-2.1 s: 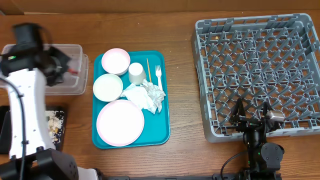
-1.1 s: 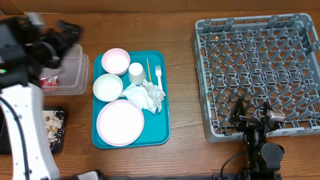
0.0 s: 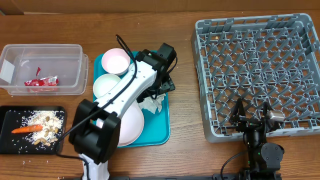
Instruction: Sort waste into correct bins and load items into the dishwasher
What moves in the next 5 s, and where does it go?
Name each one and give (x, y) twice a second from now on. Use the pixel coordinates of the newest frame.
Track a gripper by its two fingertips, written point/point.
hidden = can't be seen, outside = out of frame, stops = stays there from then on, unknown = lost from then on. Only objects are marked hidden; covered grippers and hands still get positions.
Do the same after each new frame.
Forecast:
crumpled white napkins: (145, 96) (145, 96) (146, 99) (133, 81) (119, 63) (81, 65) (54, 73) (59, 73) stops
robot's left gripper: (143, 98)/(165, 90) (142, 101)/(162, 93) (148, 101)/(152, 100) (151, 95)/(151, 95) (145, 69)/(145, 69) (55, 52)/(55, 51) (44, 73)/(57, 51) (76, 52)/(100, 35) (107, 57)/(132, 48) (39, 91)/(55, 64) (40, 91)/(55, 63)
robot's right gripper: (239, 99)/(265, 102) (239, 99)/(265, 102) (239, 99)/(265, 102) (239, 99)/(265, 102) (239, 99)/(265, 102) (239, 99)/(265, 102) (239, 99)/(265, 102) (239, 99)/(265, 102) (239, 99)/(265, 102) (239, 99)/(265, 102) (222, 109)/(239, 96)

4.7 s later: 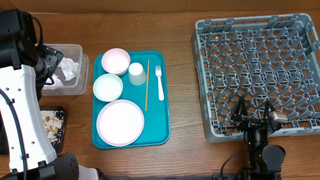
robot's right gripper: (241, 97)/(266, 101) (219, 122)/(227, 103) (233, 102)/(247, 82) (147, 49)/(168, 40) (131, 55)/(153, 47) (127, 67)/(147, 59) (122, 73)/(143, 63) (125, 73)/(144, 64) (126, 74)/(144, 65) (130, 72)/(142, 66) (134, 65)/(147, 60)

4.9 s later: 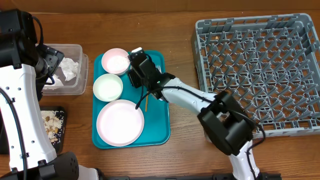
white cup: hidden (193, 28) hidden hidden hidden hidden hidden (265, 12) (229, 31) (230, 37) (235, 39)
robot's right gripper: (131, 71)/(144, 66) (198, 21)/(216, 21) (269, 30)/(287, 38) (259, 26)/(279, 33) (250, 28)/(267, 34) (257, 33)/(264, 36) (265, 35)/(265, 35) (250, 19)/(250, 20) (230, 34)/(230, 34) (230, 40)/(230, 40) (234, 41)/(234, 41)

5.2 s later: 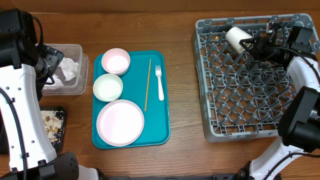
white cup: (239, 39) (239, 40) (238, 43) (235, 41) (235, 41) (239, 46) (239, 53) (238, 53) (238, 54) (239, 54) (241, 53)
robot's right gripper: (239, 42)/(240, 43) (238, 44)/(239, 44) (238, 44)/(238, 44) (233, 43)/(233, 43) (234, 47)/(235, 48) (246, 49)/(250, 52) (251, 36)/(255, 38) (241, 37)/(241, 37) (239, 42)/(239, 42) (247, 49)/(247, 49) (246, 37)/(246, 37)

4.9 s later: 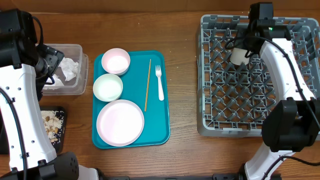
white bowl: (108, 87) (108, 87) (108, 87) (108, 87) (108, 87) (108, 87) (109, 87) (116, 86) (126, 85) (133, 84) (131, 85)
pink plate: (120, 123) (120, 123) (120, 123) (120, 123) (120, 123) (120, 123) (120, 123) (122, 126) (125, 130) (128, 134) (128, 134)
robot's right gripper: (245, 41)/(245, 41) (244, 43)/(244, 43) (245, 56)/(245, 56) (226, 45)/(229, 45) (143, 68)/(162, 60) (114, 96)/(128, 89) (121, 90)/(127, 88) (128, 90)/(131, 89) (147, 81)/(147, 81) (134, 74)/(145, 70) (119, 97)/(125, 92)

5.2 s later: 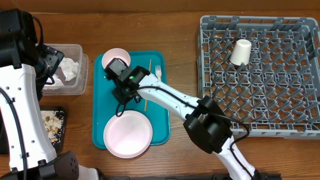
white bowl: hidden (133, 86) (170, 68) (238, 43) (260, 38) (261, 40) (267, 41) (267, 42) (264, 40) stops
wooden chopstick: (148, 85) (154, 86) stops
robot's right gripper: (120, 97)/(127, 92) (126, 96)/(127, 95) (127, 83)/(127, 83) (233, 37)/(233, 37) (265, 33)/(265, 33) (261, 36)/(261, 36) (274, 37)/(274, 37) (267, 35)/(267, 35) (267, 35)/(268, 35) (267, 35)/(267, 35) (272, 36)/(272, 38)

